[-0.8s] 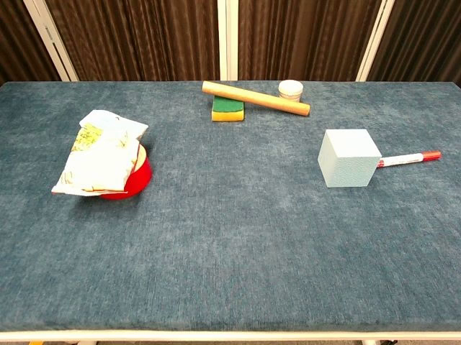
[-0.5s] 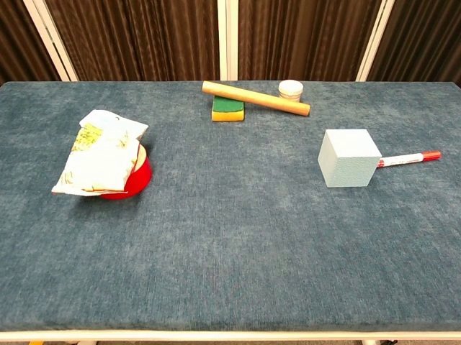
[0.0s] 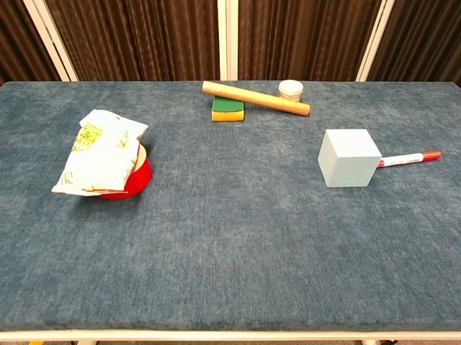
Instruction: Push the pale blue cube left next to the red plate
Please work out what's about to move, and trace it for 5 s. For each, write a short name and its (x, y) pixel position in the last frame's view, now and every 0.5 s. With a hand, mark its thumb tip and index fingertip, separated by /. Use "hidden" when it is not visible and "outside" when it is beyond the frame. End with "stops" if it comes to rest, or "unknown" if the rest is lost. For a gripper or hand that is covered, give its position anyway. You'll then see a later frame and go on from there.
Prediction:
pale blue cube: (349, 157) (349, 157) (349, 157) (349, 157) (349, 157) (349, 157) (333, 158) (297, 159) (229, 164) (221, 169) (210, 170)
red and white marker: (406, 159) (406, 159) (406, 159) (406, 160) (406, 160) (417, 151) (402, 149) (359, 154) (289, 153) (305, 155) (278, 161)
five-fingered robot hand: outside (459, 145)/(439, 109) (427, 166)/(417, 142) (421, 166)/(419, 150) (417, 164)/(420, 153) (431, 156)/(433, 145) (416, 155)/(417, 144) (370, 159)/(371, 148) (307, 158)/(307, 146) (322, 158)/(324, 145) (296, 164)/(297, 151)

